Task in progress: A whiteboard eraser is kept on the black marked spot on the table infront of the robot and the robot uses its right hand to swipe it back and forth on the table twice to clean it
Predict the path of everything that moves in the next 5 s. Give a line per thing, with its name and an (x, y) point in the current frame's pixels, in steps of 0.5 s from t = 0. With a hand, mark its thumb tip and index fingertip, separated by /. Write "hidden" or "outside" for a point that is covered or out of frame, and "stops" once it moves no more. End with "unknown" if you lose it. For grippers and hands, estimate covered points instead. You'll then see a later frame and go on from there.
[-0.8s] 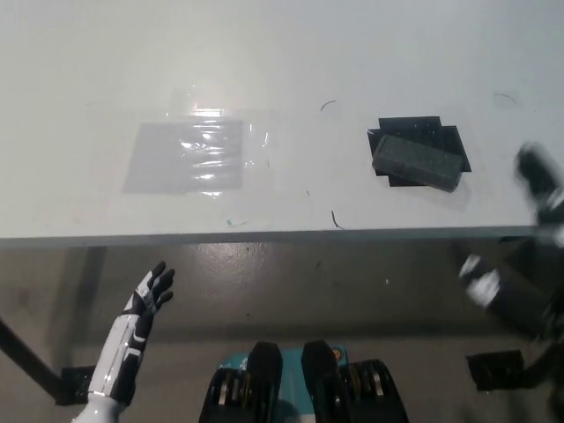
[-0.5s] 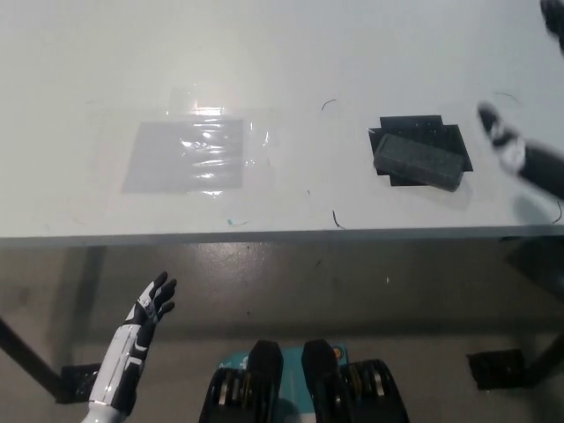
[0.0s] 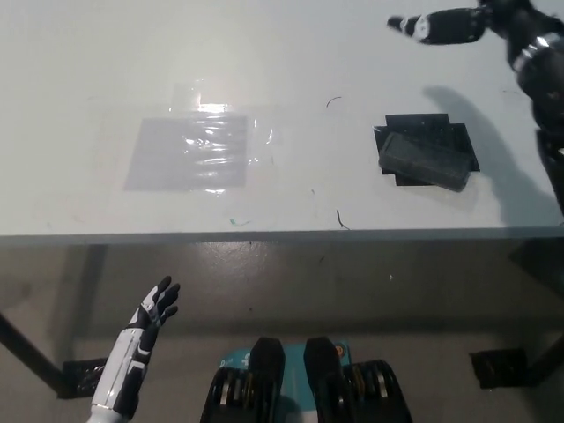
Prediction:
dark grey whiteboard eraser: (420, 162) (420, 162) (420, 162) (420, 162) (420, 162) (417, 143) (418, 121) (423, 115) (419, 134) (378, 141) (275, 166)
left robot hand: (154, 325)/(168, 277) (160, 330)/(176, 281) (160, 345)/(176, 286) (167, 348)/(182, 288) (174, 354)/(189, 292) (177, 355)/(191, 292) (179, 355)/(193, 292) (179, 355)/(192, 292) (181, 360)/(193, 297) (182, 363)/(194, 300) (182, 365)/(195, 301)
right robot hand: (389, 22)/(432, 0) (402, 132)/(393, 60) (422, 137)/(410, 82) (418, 160)/(404, 107) (425, 199)/(414, 134) (415, 167)/(420, 119) (411, 137)/(428, 100) (423, 140)/(438, 92) (428, 166)/(439, 114) (390, 170)/(396, 122) (296, 191)/(289, 145)

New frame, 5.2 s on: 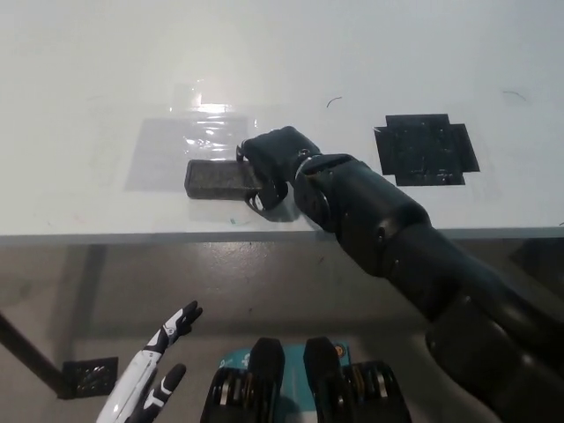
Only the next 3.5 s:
dark grey whiteboard eraser: (226, 180) (289, 168) (485, 155) (533, 155) (455, 152) (414, 150) stops
left robot hand: (182, 365)/(195, 301) (182, 364)/(195, 300) (180, 375)/(193, 313) (179, 380)/(193, 319) (180, 381)/(194, 320) (179, 378)/(193, 316) stops
right robot hand: (252, 204)/(240, 156) (313, 191)/(301, 145) (509, 186)/(499, 136) outside (464, 179)/(444, 126) (443, 179)/(429, 125) (451, 147)/(445, 87) (447, 90)/(485, 26)

